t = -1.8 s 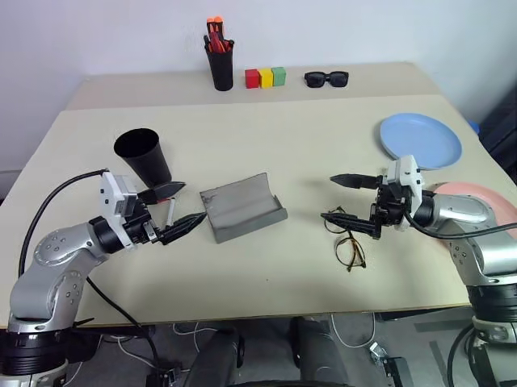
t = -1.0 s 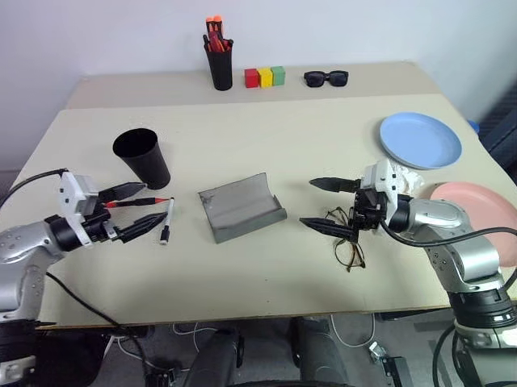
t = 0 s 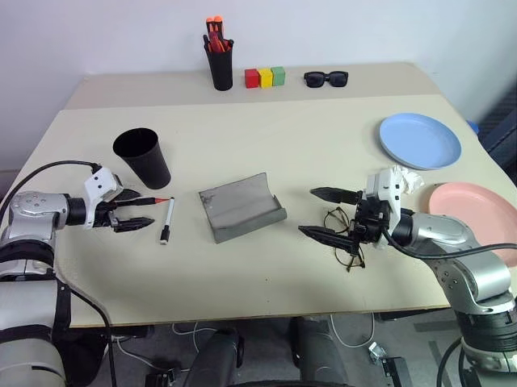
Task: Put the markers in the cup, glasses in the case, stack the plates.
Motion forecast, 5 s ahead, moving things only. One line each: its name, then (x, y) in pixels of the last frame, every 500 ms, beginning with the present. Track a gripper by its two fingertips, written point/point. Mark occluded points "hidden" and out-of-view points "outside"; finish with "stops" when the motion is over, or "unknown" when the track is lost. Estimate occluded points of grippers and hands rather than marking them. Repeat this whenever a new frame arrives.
red and black pen: (135, 202) (129, 220) (141, 207) (133, 105) hidden hidden hidden (149, 155) stops
white marker with black cap: (167, 221) (167, 221) (167, 221) (167, 221) (167, 221) (167, 221) (167, 221) (167, 221) (169, 220) (181, 191) (136, 91)
left gripper: (141, 194)/(155, 220) (141, 211)/(147, 222) (153, 197)/(155, 201) (137, 90)/(142, 94) (132, 87)/(146, 91) (135, 97)/(160, 107) (157, 108)/(193, 127) (159, 187)/(193, 196) (158, 230)/(186, 232) (174, 203)/(186, 204) (137, 115)/(144, 116)
right gripper: (309, 191)/(298, 227) (311, 189)/(299, 226) (312, 186)/(300, 222) (310, 175)/(298, 209) (309, 169)/(296, 203) (309, 167)/(295, 201) (309, 169)/(296, 202) stops

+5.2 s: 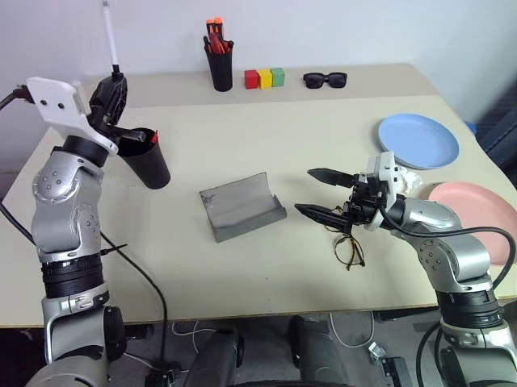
white marker with black cap: (112, 45) (124, 88) (138, 142) (141, 153) (141, 153) (141, 153) (141, 153) (142, 153) (147, 152) stops
grey glasses case: (241, 207) (241, 207) (241, 207) (241, 207) (241, 207) (237, 210) (229, 210) (230, 209) stops
left gripper: (116, 74)/(124, 76) (126, 110)/(133, 111) (124, 118)/(155, 122) (180, 149)/(209, 162) (245, 208)/(261, 228) (242, 219)/(245, 223) (229, 203)/(232, 214) (225, 180)/(228, 207) (204, 191)/(210, 224) (200, 195)/(207, 231) (200, 194)/(208, 229)
right gripper: (307, 171)/(294, 205) (307, 171)/(294, 205) (307, 171)/(294, 205) (312, 169)/(298, 202) (322, 165)/(305, 198) (321, 164)/(304, 196) (319, 164)/(302, 196) (329, 175)/(311, 206) (357, 217)/(339, 238) (347, 232)/(345, 236) (343, 232)/(341, 236)

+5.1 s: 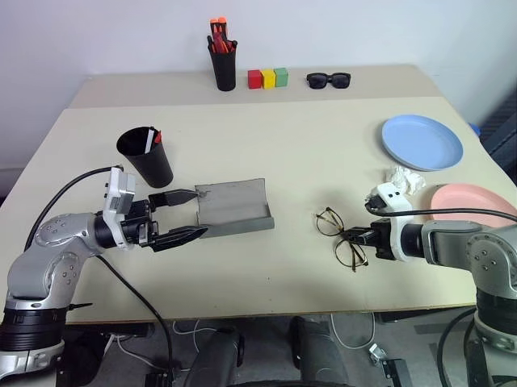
grey glasses case: (234, 208) (227, 210) (227, 210) (227, 210) (227, 210) (227, 210) (227, 210) (228, 215) (229, 221) (229, 227) (229, 227)
round tortoiseshell glasses: (343, 238) (313, 171) (254, 186) (228, 207) (227, 214) (225, 215) (225, 215) hidden hidden hidden hidden
left gripper: (200, 193)/(208, 228) (186, 202)/(195, 235) (166, 202)/(181, 232) (158, 194)/(177, 224) (163, 184)/(184, 213) (178, 172)/(193, 194) (213, 168)/(207, 177) (213, 171)/(215, 181) (214, 166)/(223, 184) (215, 162)/(230, 186) (217, 164)/(227, 194)
right gripper: (342, 232)/(340, 236) (316, 166)/(313, 170) (255, 181)/(253, 185) (230, 202)/(229, 207) (237, 191)/(230, 206) (248, 164)/(230, 192) (266, 161)/(246, 188) (300, 162)/(277, 186) (342, 159)/(315, 180) (385, 156)/(354, 174) (416, 197)/(399, 206)

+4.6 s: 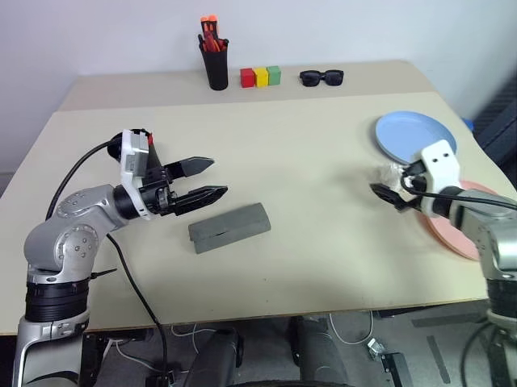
pink plate: (475, 221) (475, 221) (459, 190) (433, 138) (409, 130) (407, 132) (406, 132) (406, 132) (407, 133) (409, 135) (415, 137)
crumpled white tissue: (397, 177) (397, 177) (397, 177) (397, 177) (396, 175) (393, 172) (398, 147) (402, 124) (398, 139) (400, 139) (406, 141)
left gripper: (214, 160)/(228, 188) (218, 164)/(227, 196) (220, 166)/(230, 199) (222, 166)/(235, 199) (224, 165)/(239, 197) (226, 163)/(240, 196) (225, 163)/(240, 195) (220, 163)/(237, 195) (204, 172)/(222, 202) (180, 186)/(199, 217) (179, 187)/(201, 217)
right gripper: (399, 168)/(369, 185) (420, 205)/(407, 211) (416, 194)/(410, 197) (395, 152)/(389, 157) (387, 138)/(378, 147) (393, 154)/(377, 169) (399, 145)/(389, 155) (412, 117)/(395, 122) (377, 136)/(354, 151) (291, 171)/(287, 208) (302, 168)/(296, 202)

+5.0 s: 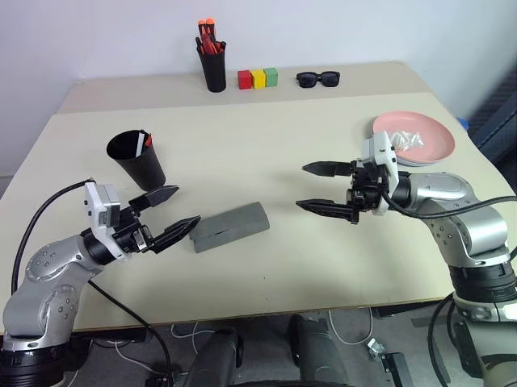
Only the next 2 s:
left gripper: (179, 187)/(201, 217) (175, 185)/(199, 215) (181, 183)/(204, 214) (194, 181)/(214, 214) (189, 172)/(210, 203)
right gripper: (302, 168)/(296, 202) (299, 169)/(293, 202) (298, 167)/(291, 199) (301, 161)/(291, 193) (301, 159)/(290, 190)

